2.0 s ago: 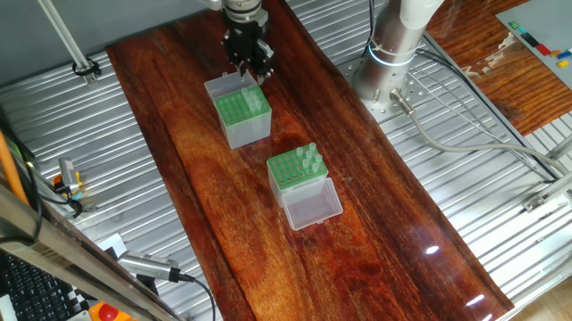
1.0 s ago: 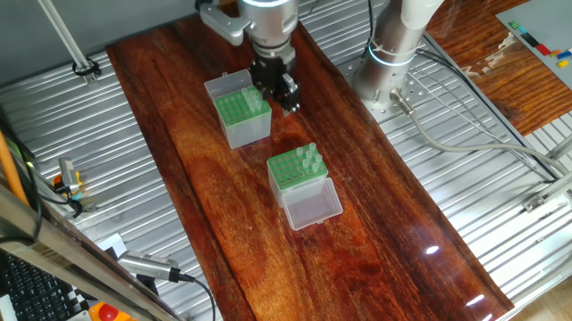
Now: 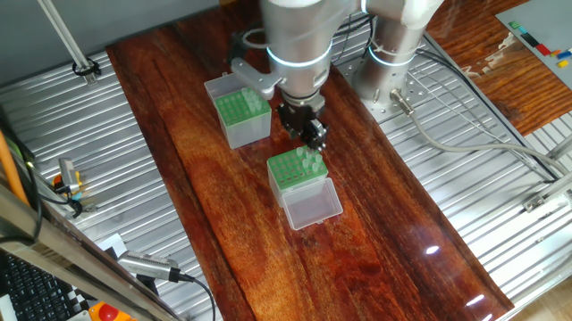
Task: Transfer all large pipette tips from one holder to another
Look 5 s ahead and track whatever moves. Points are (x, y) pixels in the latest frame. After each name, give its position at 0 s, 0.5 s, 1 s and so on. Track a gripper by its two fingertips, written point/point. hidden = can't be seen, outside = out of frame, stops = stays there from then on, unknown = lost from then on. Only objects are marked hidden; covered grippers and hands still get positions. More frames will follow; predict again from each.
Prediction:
clear large pipette tip: (304, 176) (304, 176) (304, 176) (304, 176) (304, 176) (304, 176) (305, 170) (307, 157) (313, 135) (314, 131) (300, 124)
gripper: (310, 147)/(294, 134) (310, 153)/(299, 143) (311, 167)/(300, 156) (311, 167)/(301, 156) (308, 166)/(303, 160) (308, 167)/(303, 161) (306, 160)/(303, 158) (309, 140)/(306, 138) (318, 115)/(315, 112) (317, 117)/(313, 115) (298, 108)/(294, 105)

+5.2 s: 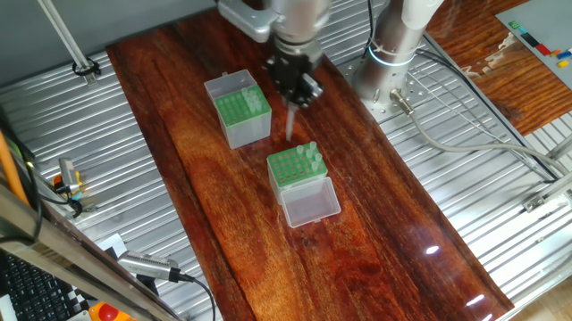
clear large pipette tip: (290, 119) (282, 118) (271, 109) (259, 98) (247, 86) (239, 78) (239, 75) (237, 75) (236, 75) (238, 77) (240, 82)
gripper: (292, 105)/(288, 103) (283, 102)/(279, 100) (264, 84)/(261, 82) (256, 77)/(253, 75) (242, 69)/(239, 67) (238, 61)/(234, 60) (239, 59)/(235, 58) (235, 61)/(232, 59) (235, 61)/(232, 59) (239, 60)/(236, 58) (241, 65)/(238, 63)

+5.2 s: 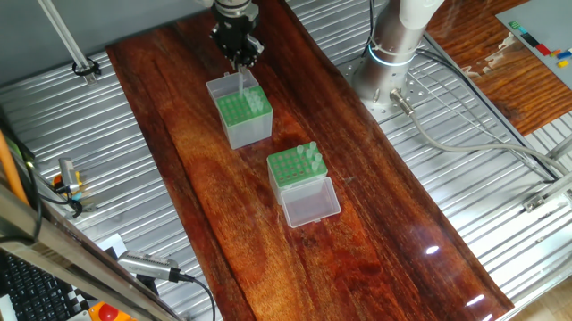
clear large pipette tip: (241, 84) (242, 105) stops
gripper: (242, 69)/(238, 68) (246, 72)/(236, 68) (255, 80)/(234, 70) (276, 92)/(255, 79) (274, 93)/(260, 84) (283, 110)/(271, 101) (291, 124)/(281, 112) (296, 144)/(281, 127) (296, 147)/(283, 133) (300, 156)/(290, 144) (302, 154)/(293, 142)

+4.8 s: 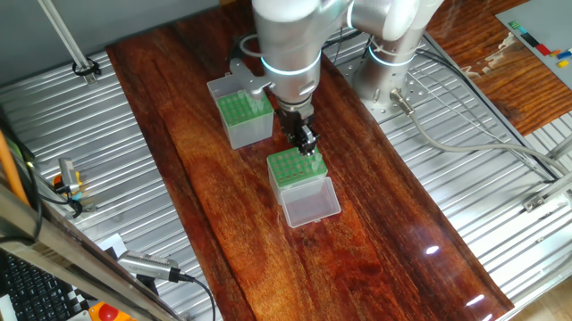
gripper: (303, 153)/(293, 141) (303, 156)/(294, 144) (306, 151)/(297, 140) (303, 154)/(295, 142) (303, 150)/(294, 138) (302, 144)/(298, 138) (306, 144)/(297, 133) (309, 142)/(299, 132) (308, 146)/(300, 137) (306, 147)/(302, 142) (305, 143)/(302, 141)

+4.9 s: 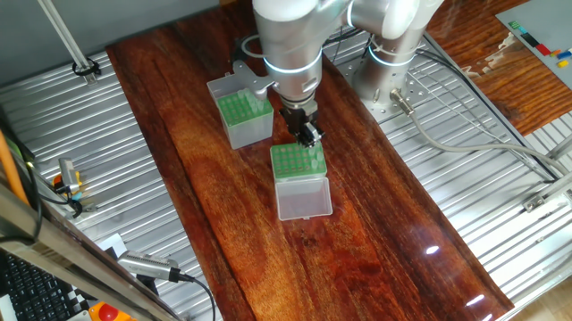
clear large pipette tip: (302, 160) (304, 151) (305, 142) (309, 133) (311, 126) (313, 125) (314, 125) (314, 125) (298, 119) (289, 116) (284, 114)
clear lidded tip box with green rack: (300, 180) (300, 179) (300, 179) (299, 177) (299, 175) (299, 174) (299, 173) (299, 172) (298, 167) (299, 162) (299, 159)
gripper: (305, 145)/(302, 142) (304, 135)/(302, 133) (307, 125)/(304, 123) (310, 118)/(307, 116) (314, 111)/(310, 109) (317, 109)/(314, 106) (318, 109)/(314, 107) (318, 109)/(314, 107) (292, 101)/(289, 99) (285, 98)/(281, 96) (284, 98)/(280, 96)

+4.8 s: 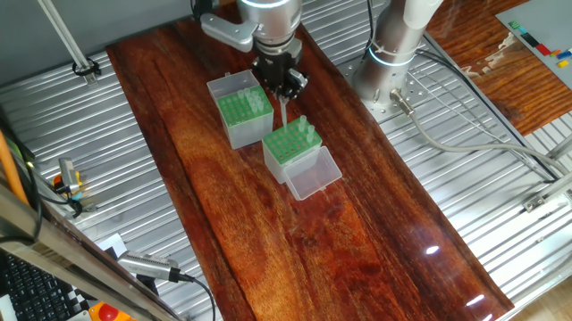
clear large pipette tip: (284, 114) (284, 114) (283, 115) (284, 113) (285, 112) (287, 105) (284, 101) (281, 97) (276, 94) (268, 94) (260, 94)
gripper: (284, 98)/(280, 97) (285, 97)/(281, 96) (284, 98)/(281, 96) (284, 98)/(281, 96) (285, 97)/(281, 95) (290, 89)/(286, 87) (289, 89)/(285, 87) (287, 89)/(284, 87) (275, 79)/(271, 78) (274, 79)/(270, 77) (265, 77)/(261, 75)

